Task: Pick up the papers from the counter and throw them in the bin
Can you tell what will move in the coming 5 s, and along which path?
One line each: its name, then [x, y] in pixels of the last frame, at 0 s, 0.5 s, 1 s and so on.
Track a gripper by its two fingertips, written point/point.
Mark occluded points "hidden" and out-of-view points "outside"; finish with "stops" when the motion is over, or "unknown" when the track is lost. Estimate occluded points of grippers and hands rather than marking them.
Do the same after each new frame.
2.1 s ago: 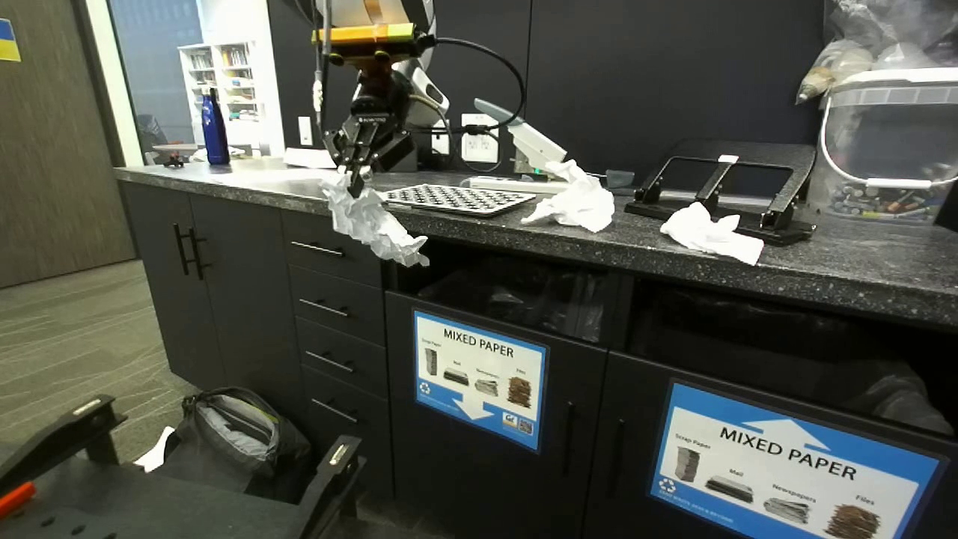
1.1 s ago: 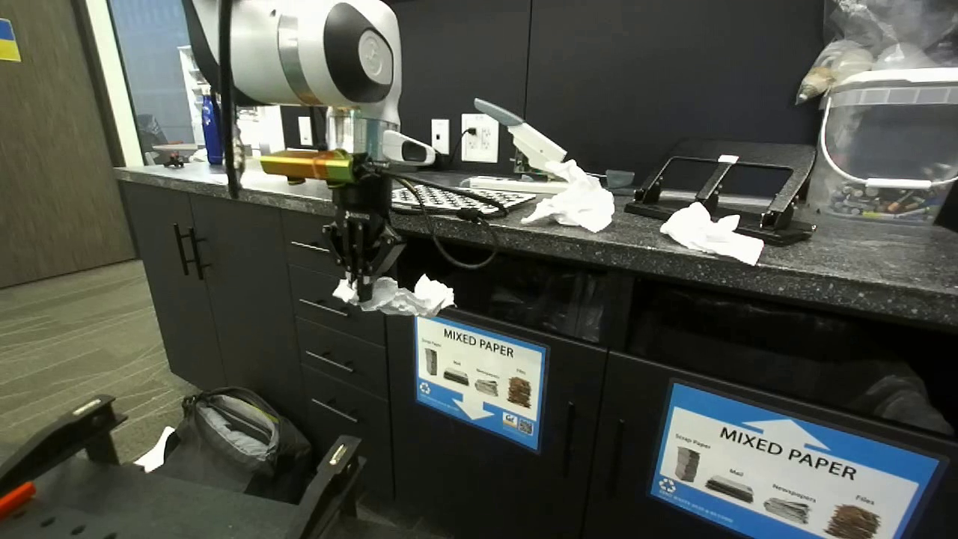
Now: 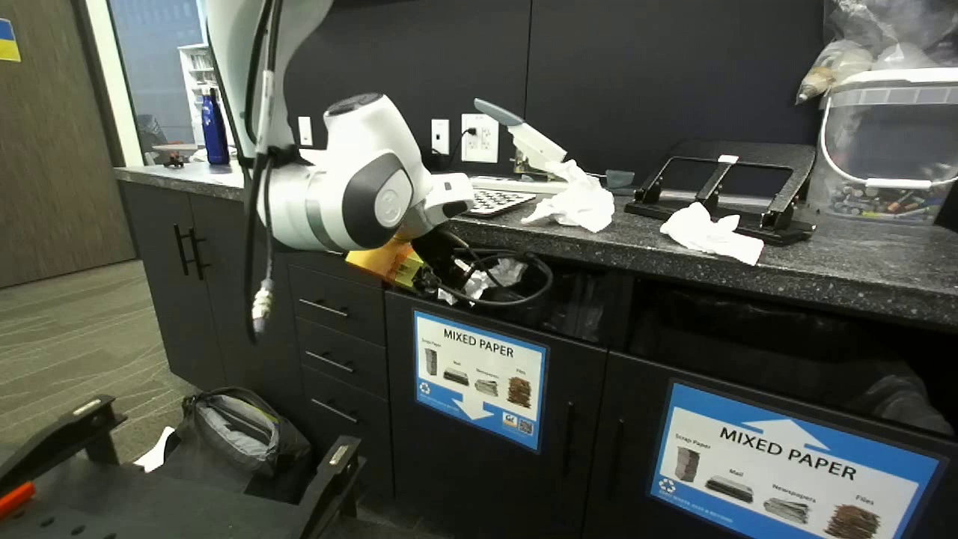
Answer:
gripper: [458, 294]/[455, 293] [471, 291]/[468, 290] [488, 290]/[472, 285] [491, 295]/[456, 286] [452, 278]/[409, 269] [471, 159]/[429, 161] [528, 99]/[490, 102] [560, 152]/[525, 153] [585, 159]/[549, 164] [613, 170]/[570, 177] [609, 190]/[563, 191]

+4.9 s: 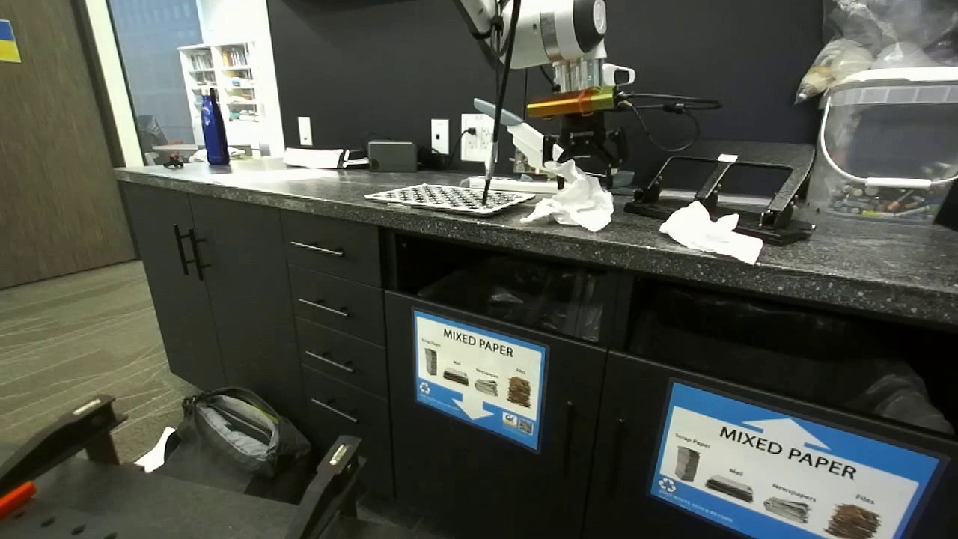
crumpled white paper: hidden hidden [565, 181] [515, 165] [464, 150] [410, 155] [360, 196] [347, 250] [347, 291] [370, 308] [415, 292]
gripper: [610, 187]/[565, 189] [598, 204]/[567, 204] [574, 199]/[565, 199] [513, 171]/[506, 171] [458, 145]/[451, 147] [427, 160]/[418, 161] [363, 201]/[354, 200] [358, 262]/[349, 262] [356, 300]/[348, 300] [367, 324]/[359, 324] [420, 296]/[414, 294]

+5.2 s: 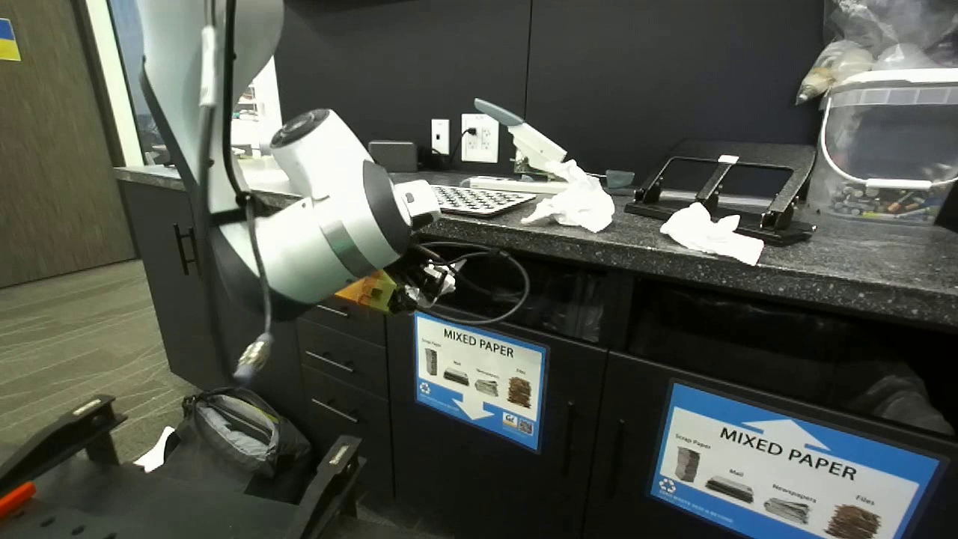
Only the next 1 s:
crumpled white paper: [436, 280] [449, 281] [457, 281]
gripper: [430, 297]/[423, 295] [446, 304]/[440, 301] [449, 296]/[444, 293]

